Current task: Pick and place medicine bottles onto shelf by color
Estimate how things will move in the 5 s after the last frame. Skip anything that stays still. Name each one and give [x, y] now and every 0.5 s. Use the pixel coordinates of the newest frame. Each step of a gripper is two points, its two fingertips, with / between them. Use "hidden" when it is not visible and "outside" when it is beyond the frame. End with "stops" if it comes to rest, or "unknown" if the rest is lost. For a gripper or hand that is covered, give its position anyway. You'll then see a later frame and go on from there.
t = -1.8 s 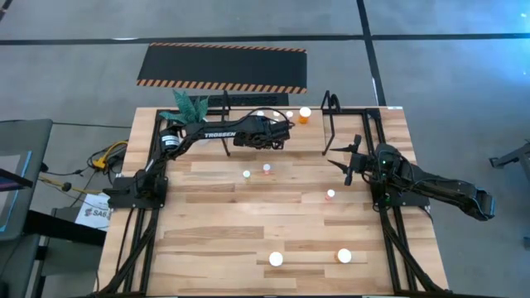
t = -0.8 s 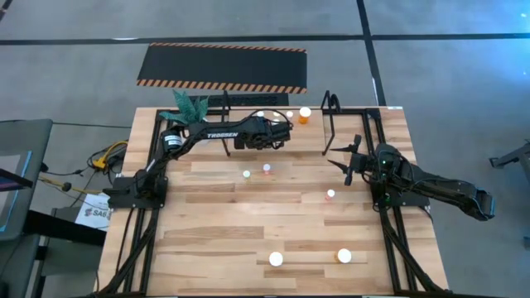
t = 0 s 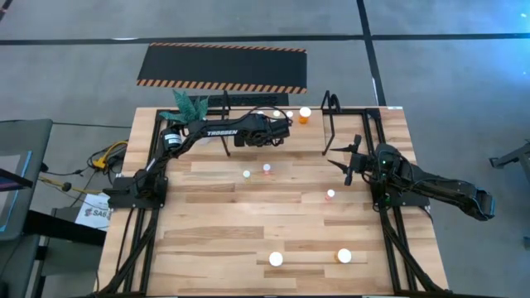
robot's left gripper: [257, 138]/[261, 138] [257, 138]/[262, 138] [255, 137]/[263, 138] [256, 141]/[266, 143] [252, 142]/[264, 145] [235, 147]/[244, 150] [234, 162]/[241, 165] [236, 162]/[242, 168] [239, 162]/[246, 168] [239, 165]/[246, 171] [240, 171]/[247, 177]

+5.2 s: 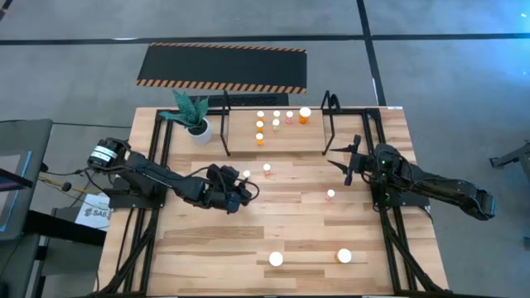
robot's left gripper: [240, 172]/[248, 177] [238, 157]/[244, 164] [226, 149]/[231, 156] [225, 162]/[229, 169] [237, 166]/[243, 172] [238, 174]/[246, 180] [242, 174]/[251, 181] [243, 172]/[254, 180] [243, 167]/[254, 175] [246, 167]/[253, 172] [248, 168]/[252, 172]

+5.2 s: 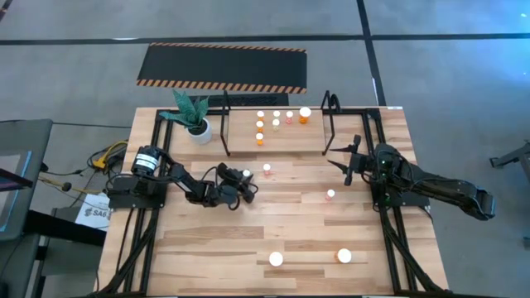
pale green medicine bottle: [247, 175] [248, 176] [252, 175] [258, 169] [268, 158] [269, 152] [271, 151] [272, 148] [271, 145] [273, 145] [275, 142]
robot's left gripper: [250, 170]/[253, 174] [251, 171]/[253, 174] [256, 168]/[259, 171] [261, 162]/[265, 165] [273, 150]/[277, 153] [269, 146]/[272, 148] [276, 146]/[279, 148] [272, 142]/[276, 144] [271, 140]/[275, 141] [274, 139]/[278, 141] [273, 136]/[277, 137]

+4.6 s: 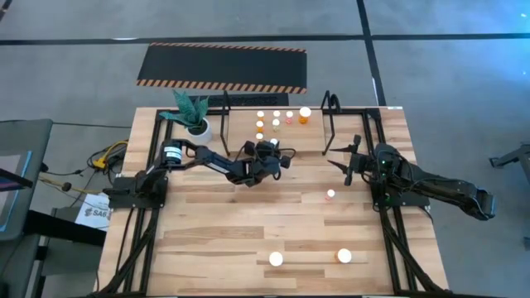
robot's left gripper: [274, 139]/[278, 140] [275, 136]/[279, 138] [275, 134]/[279, 136] [275, 134]/[279, 135] [276, 135]/[279, 136] [275, 135]/[280, 137] [273, 135]/[282, 137] [273, 135]/[283, 137] [273, 133]/[283, 135] [272, 129]/[283, 131] [277, 139]/[288, 143]

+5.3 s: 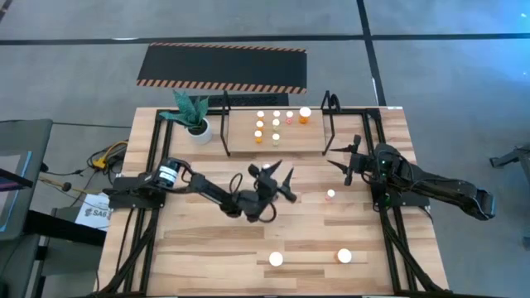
robot's left gripper: [282, 158]/[292, 164] [272, 172]/[283, 177] [277, 185]/[287, 193] [252, 175]/[261, 184] [224, 180]/[234, 190] [196, 158]/[204, 169] [202, 163]/[204, 174] stops

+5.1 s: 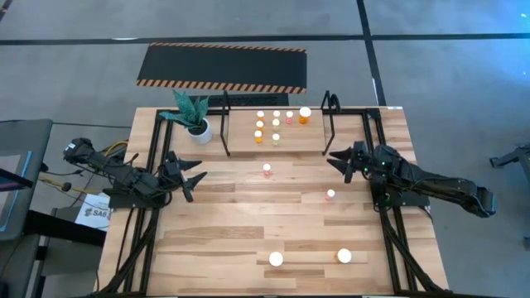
robot's right gripper: [326, 161]/[329, 154] [327, 155]/[329, 154] [328, 155]/[329, 150] [323, 159]/[327, 153] [332, 176]/[343, 175] [328, 195]/[340, 193] [325, 198]/[338, 195] [322, 199]/[341, 195] [320, 197]/[338, 194] [319, 197]/[336, 194] [318, 197]/[331, 194]

